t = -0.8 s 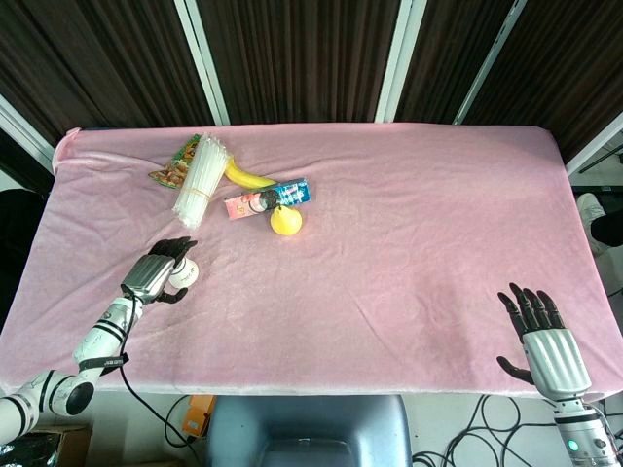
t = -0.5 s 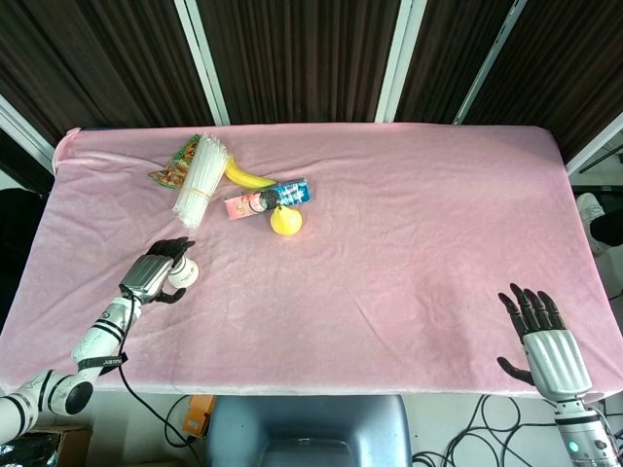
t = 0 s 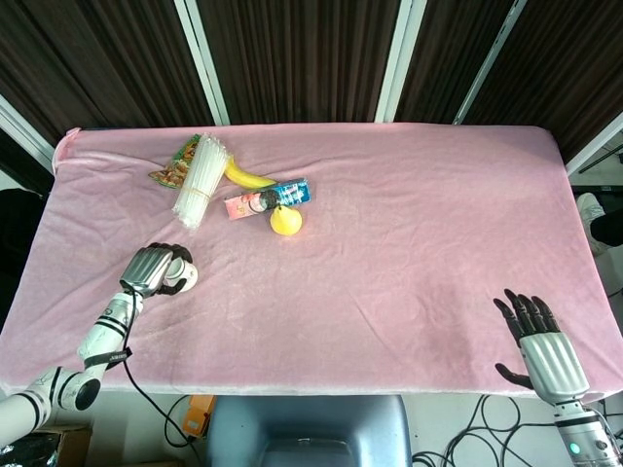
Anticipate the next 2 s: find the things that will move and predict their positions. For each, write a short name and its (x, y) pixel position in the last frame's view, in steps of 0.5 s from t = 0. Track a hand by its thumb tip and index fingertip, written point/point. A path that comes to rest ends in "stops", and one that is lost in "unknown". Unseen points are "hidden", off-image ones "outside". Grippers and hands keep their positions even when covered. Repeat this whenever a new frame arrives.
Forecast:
white paper cup: (178, 273) (146, 283) (121, 292) stops
left robot hand: (185, 279)/(191, 261) (155, 285)/(158, 270) (130, 292)/(133, 274) (128, 303)/(133, 260) (118, 316)/(114, 264)

